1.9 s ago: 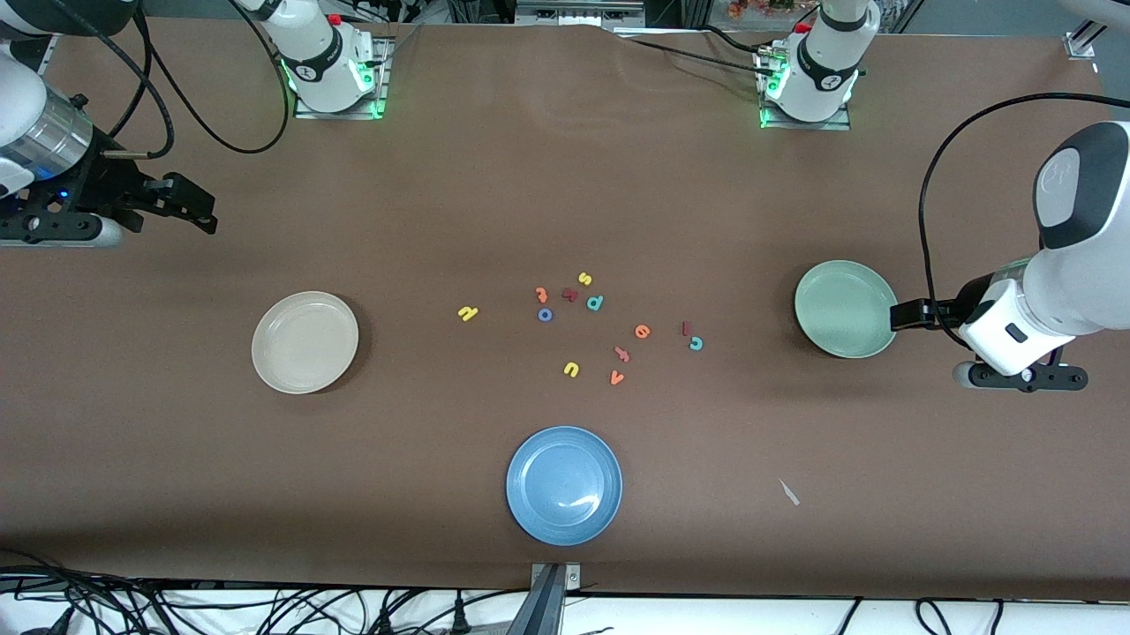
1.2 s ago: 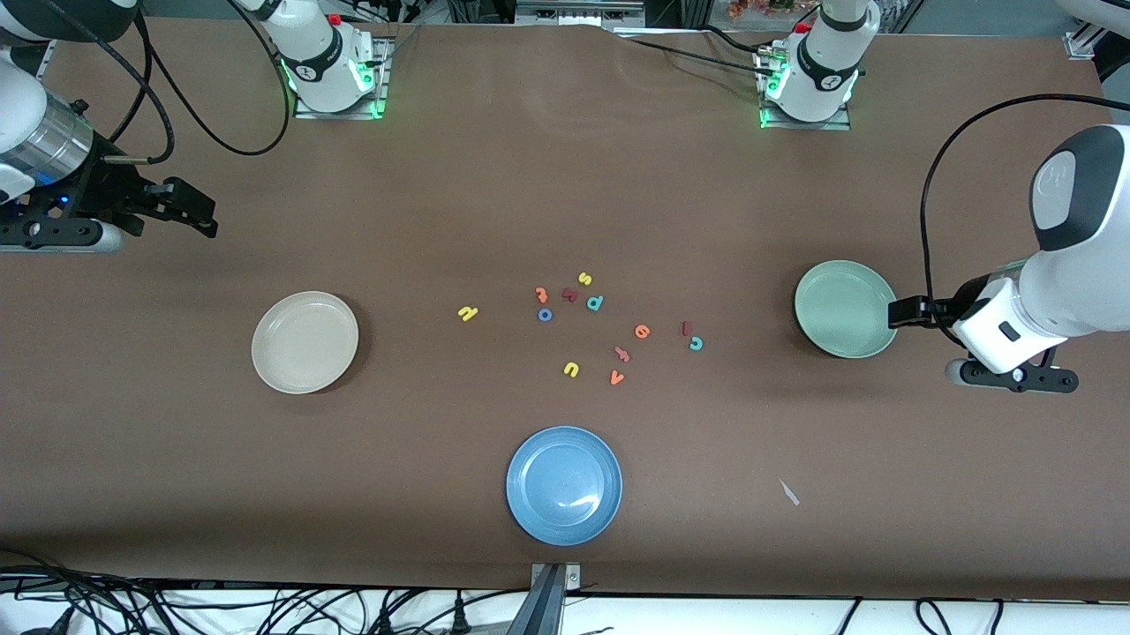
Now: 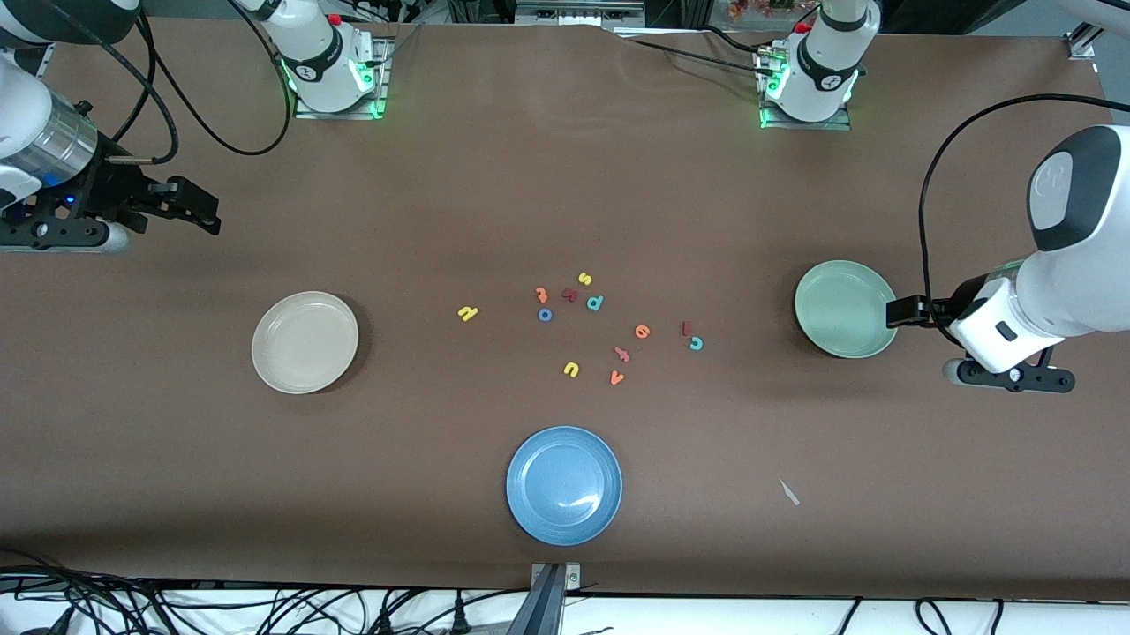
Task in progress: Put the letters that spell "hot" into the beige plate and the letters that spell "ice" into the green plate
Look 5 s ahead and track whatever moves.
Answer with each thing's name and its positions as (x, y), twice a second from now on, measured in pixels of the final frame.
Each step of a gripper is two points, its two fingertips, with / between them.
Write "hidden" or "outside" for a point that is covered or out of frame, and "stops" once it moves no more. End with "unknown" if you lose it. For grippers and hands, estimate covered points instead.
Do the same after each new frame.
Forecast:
robot's left gripper: (891, 320)/(953, 326) (890, 320)/(952, 326) (889, 320)/(951, 326) (888, 320)/(950, 326) (888, 320)/(950, 326) (887, 319)/(949, 325) (887, 319)/(949, 325) (880, 319)/(942, 325) (877, 319)/(939, 324) (865, 319)/(925, 321) (813, 335)/(866, 316)
robot's right gripper: (148, 228)/(215, 229) (149, 228)/(216, 229) (149, 228)/(216, 229) (149, 228)/(216, 229) (149, 228)/(216, 229) (150, 229)/(216, 229) (150, 229)/(216, 229) (151, 230)/(218, 230) (156, 240)/(222, 240) (198, 262)/(261, 263) (307, 323)/(366, 325)

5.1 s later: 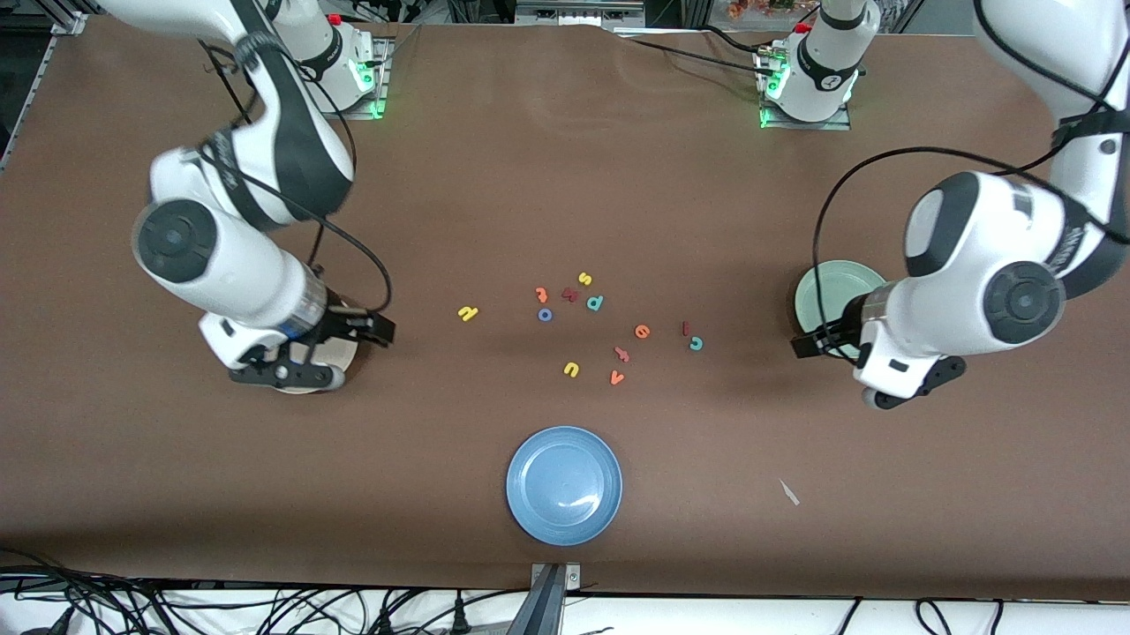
yellow letter h: (468, 314) (468, 314) (468, 314) (468, 314) (468, 314) hidden hidden (468, 315) (466, 317) (412, 321) (346, 326)
robot's left gripper: (798, 342)/(847, 319) (735, 371)/(767, 338) (710, 367)/(735, 336) (692, 360)/(713, 333) (688, 361)/(706, 336) (689, 359)/(705, 336) (684, 356)/(699, 335) (688, 352)/(694, 342) (711, 355)/(718, 345) (790, 324)/(802, 317) (849, 302)/(862, 299)
robot's right gripper: (326, 337)/(383, 341) (396, 351)/(446, 365) (420, 328)/(457, 357) (448, 321)/(477, 354) (456, 311)/(484, 343) (461, 299)/(488, 329) (466, 304)/(485, 325) (468, 306)/(481, 320) (470, 308)/(477, 316) (445, 308)/(454, 316) (347, 322)/(357, 328)

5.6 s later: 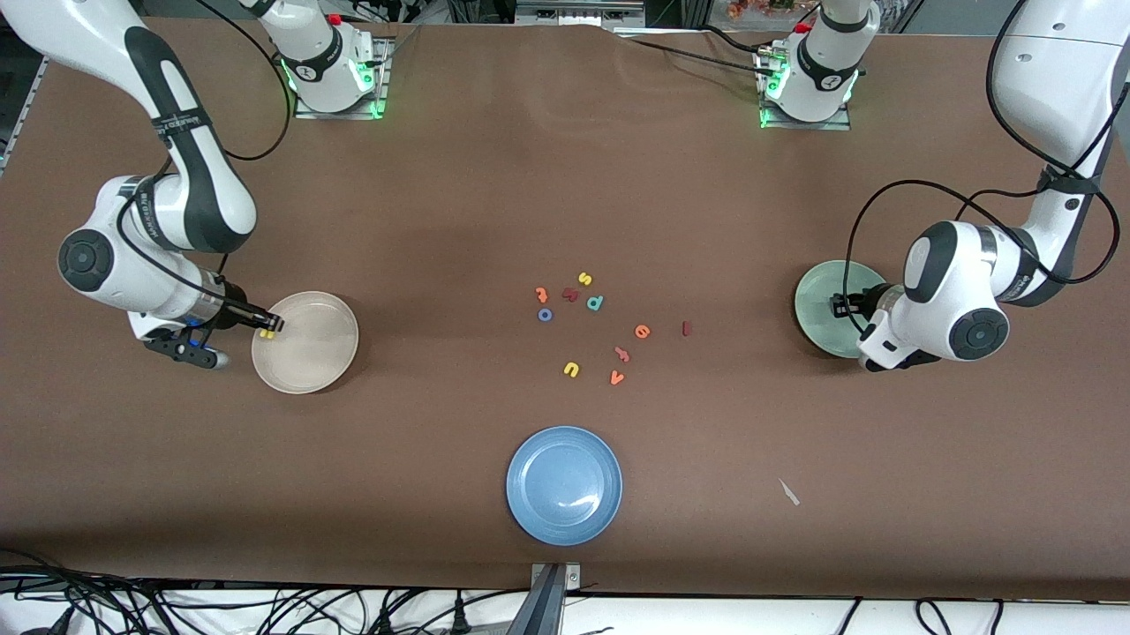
yellow letter h: (268, 332) (279, 335) (290, 338) (298, 340) stops
robot's left gripper: (838, 298)/(863, 293) (812, 309)/(860, 299) (751, 327)/(794, 307) (696, 333)/(731, 320) (693, 335)/(723, 325) (673, 339)/(702, 328) (677, 340)/(705, 330) (677, 339)/(704, 328) (672, 336)/(694, 325) (678, 334)/(690, 328) (684, 332)/(687, 330)
robot's right gripper: (269, 322)/(280, 326) (273, 322)/(286, 327) (272, 321)/(296, 330) (369, 316)/(390, 329) (447, 296)/(469, 313) (495, 286)/(515, 305) (517, 274)/(540, 293) (526, 277)/(555, 292) (523, 283)/(554, 293) (525, 286)/(552, 293) (534, 289)/(547, 293)

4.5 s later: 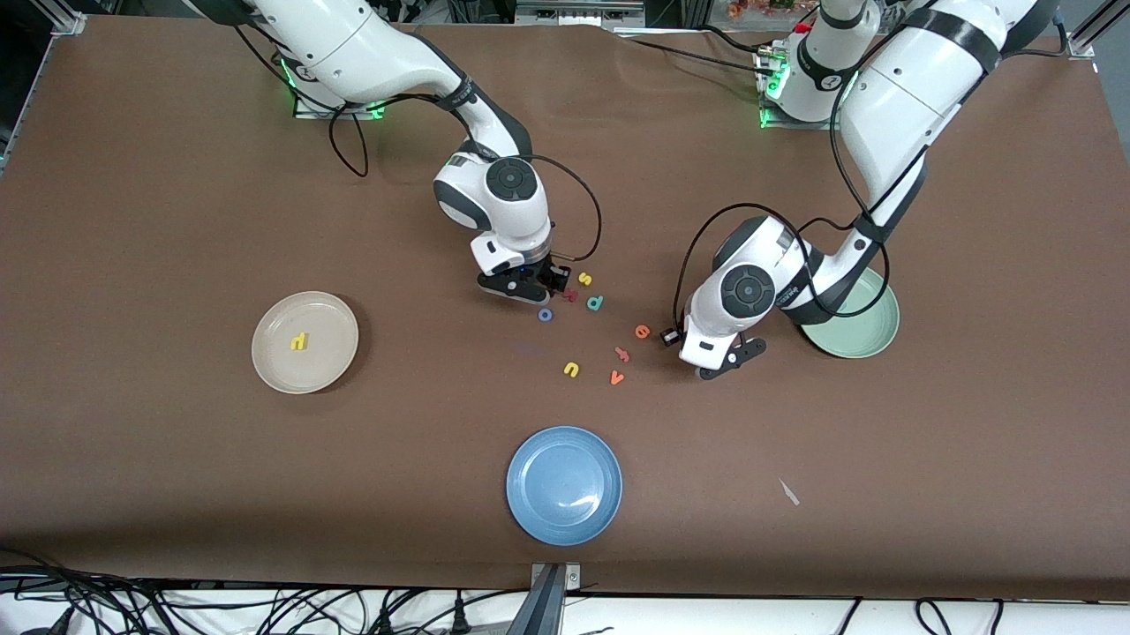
robot's left gripper: (677, 334)/(690, 328) (684, 332)/(687, 330) (733, 322)/(736, 321) (823, 296)/(827, 295) (837, 292)/(841, 291) (823, 295)/(846, 293) (772, 306)/(818, 294) (695, 332)/(733, 305) (652, 346)/(683, 313) (644, 351)/(670, 319) (635, 350)/(658, 320)
robot's right gripper: (525, 286)/(552, 293) (534, 289)/(547, 293) (536, 290)/(546, 293) (522, 299)/(532, 301) (430, 300)/(440, 302) (343, 308)/(354, 309) (300, 326)/(311, 327) (322, 329)/(353, 333) (411, 319)/(440, 329) (482, 311)/(507, 326) (517, 312)/(539, 330)

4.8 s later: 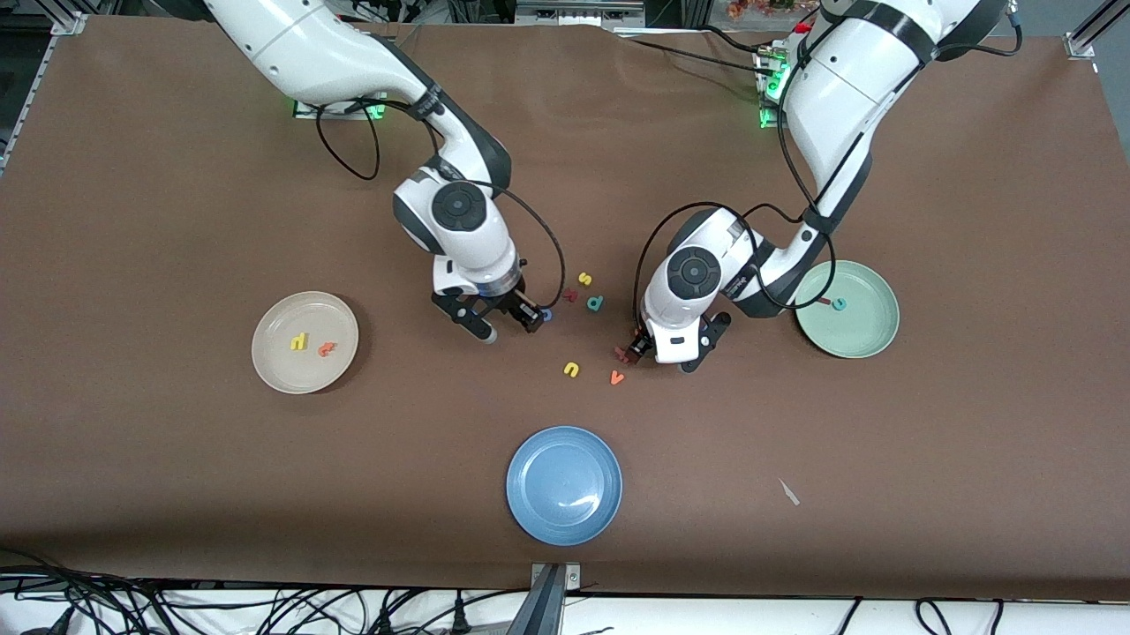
blue letter o: (544, 314) (544, 314) (544, 314) (544, 314) hidden hidden hidden hidden hidden (344, 329) (340, 327)
orange letter e: hidden hidden hidden hidden hidden (840, 300) (899, 298) (877, 310) stops
robot's left gripper: (636, 352)/(661, 319) (636, 345)/(652, 323) (636, 341)/(648, 326) (647, 346)/(654, 336) (730, 329)/(740, 321) (838, 304)/(851, 300) (892, 306)/(906, 304) (875, 309)/(890, 307) (896, 311)/(948, 307) (935, 300)/(998, 296) (937, 312)/(1006, 308)
robot's right gripper: (506, 311)/(529, 328) (526, 312)/(547, 331) (529, 307)/(548, 328) (536, 301)/(555, 322) (533, 307)/(549, 324) (539, 311)/(547, 321) (522, 325)/(531, 335) (417, 330)/(428, 338) (300, 323)/(314, 328) (277, 320)/(315, 332) (245, 301)/(296, 319)

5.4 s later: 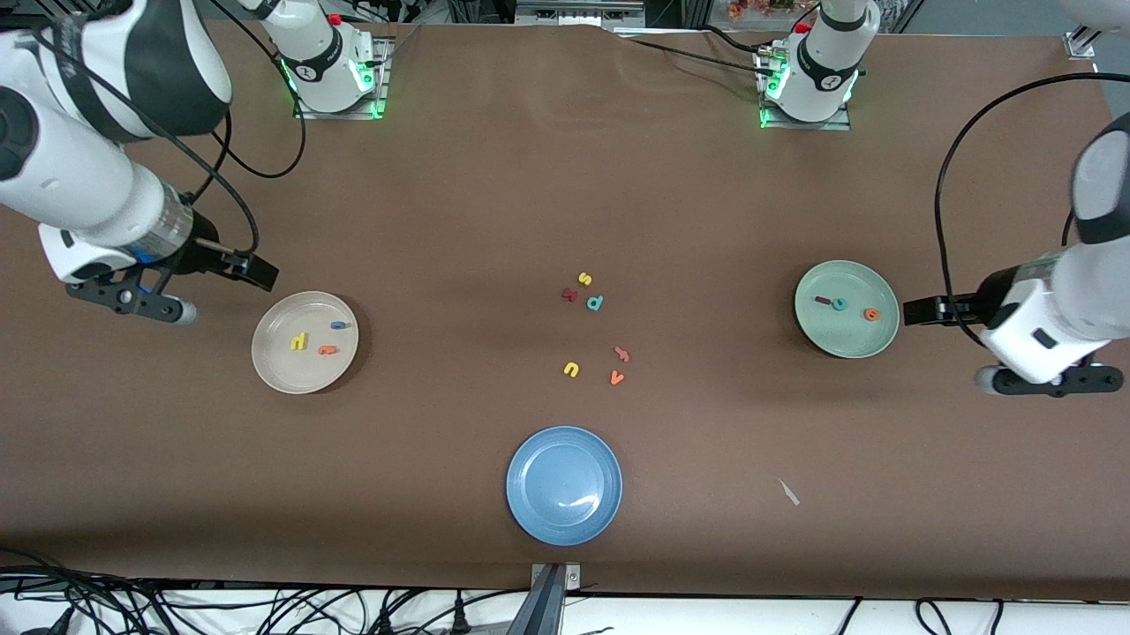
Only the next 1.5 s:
robot's right gripper: (209, 269)/(268, 286) (153, 247)/(217, 260) (154, 244)/(218, 254) (162, 244)/(227, 251)

